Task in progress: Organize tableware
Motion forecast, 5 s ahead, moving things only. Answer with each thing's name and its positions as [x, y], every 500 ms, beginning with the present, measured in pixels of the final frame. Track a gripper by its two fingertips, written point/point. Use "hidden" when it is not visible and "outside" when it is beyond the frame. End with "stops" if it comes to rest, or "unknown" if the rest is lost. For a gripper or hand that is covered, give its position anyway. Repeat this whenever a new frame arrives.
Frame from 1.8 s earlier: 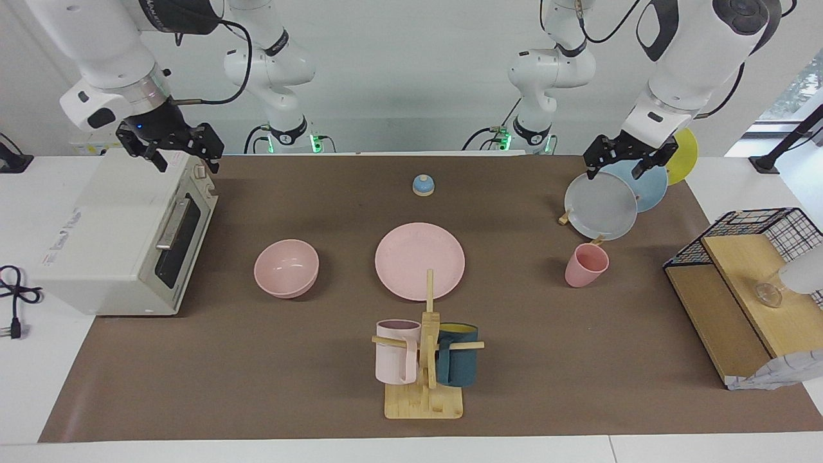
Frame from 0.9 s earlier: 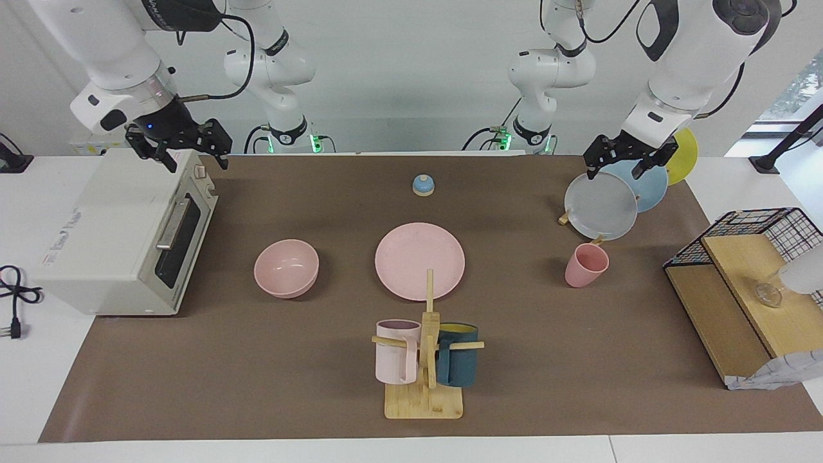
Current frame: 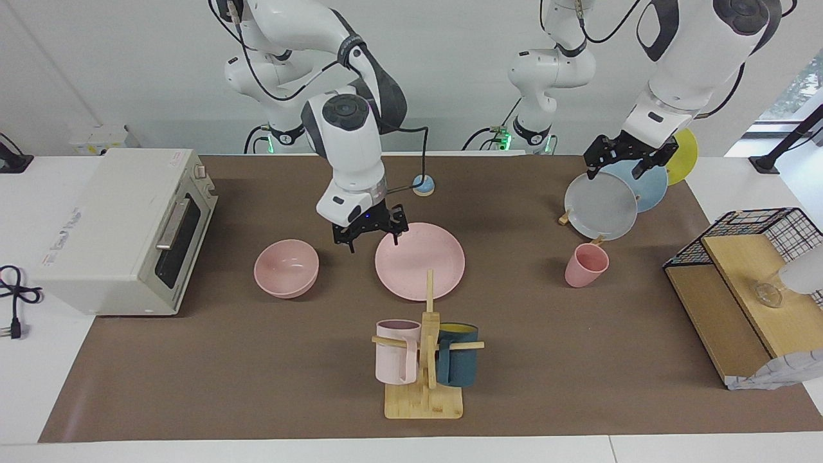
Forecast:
pink bowl: [285, 268] [285, 268] [285, 268] [285, 263] [324, 249] [394, 244] [420, 248] stops
robot's left gripper: [593, 177]/[634, 176] [593, 176]/[635, 175] [594, 176]/[635, 175] [596, 179]/[638, 178] [591, 225]/[630, 223] [581, 263]/[618, 261] [569, 271]/[604, 268] [570, 273]/[604, 269] [567, 269]/[601, 264] [562, 271]/[593, 266] [571, 269]/[576, 269]
robot's right gripper: [353, 249]/[393, 243] [317, 258]/[355, 256] [300, 259]/[330, 259] [309, 258]/[320, 257] [342, 243]/[344, 243] [444, 240]/[446, 240] [445, 249]/[447, 248] [445, 251]/[447, 251] [448, 248]/[450, 248] [445, 248]/[452, 248] [428, 245]/[443, 245]

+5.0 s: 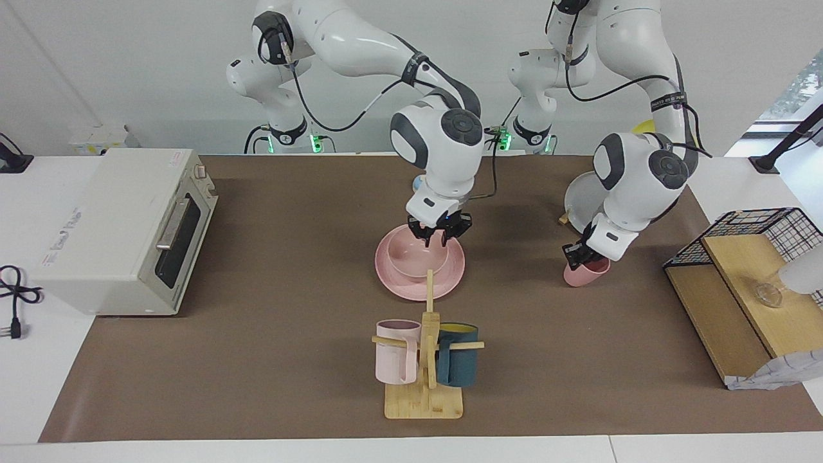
small pink cup: [586, 266] [584, 252] [502, 222] [441, 215] [424, 232] [422, 248] stops
robot's left gripper: [572, 269]/[575, 269] [570, 253]/[572, 253] [480, 214]/[482, 213] [417, 214]/[419, 214] [408, 237]/[409, 236] [407, 254]/[409, 254] [407, 261]/[408, 260] [400, 264]/[415, 259] [395, 260]/[428, 248] [446, 237]/[482, 226] [576, 222]/[614, 215]
robot's right gripper: [426, 245]/[441, 244] [375, 220]/[396, 222] [247, 207]/[278, 208] [189, 190]/[236, 192] [186, 182]/[232, 184] [180, 183]/[225, 185] [174, 184]/[218, 187] [173, 177]/[218, 180] [168, 171]/[214, 174] stops

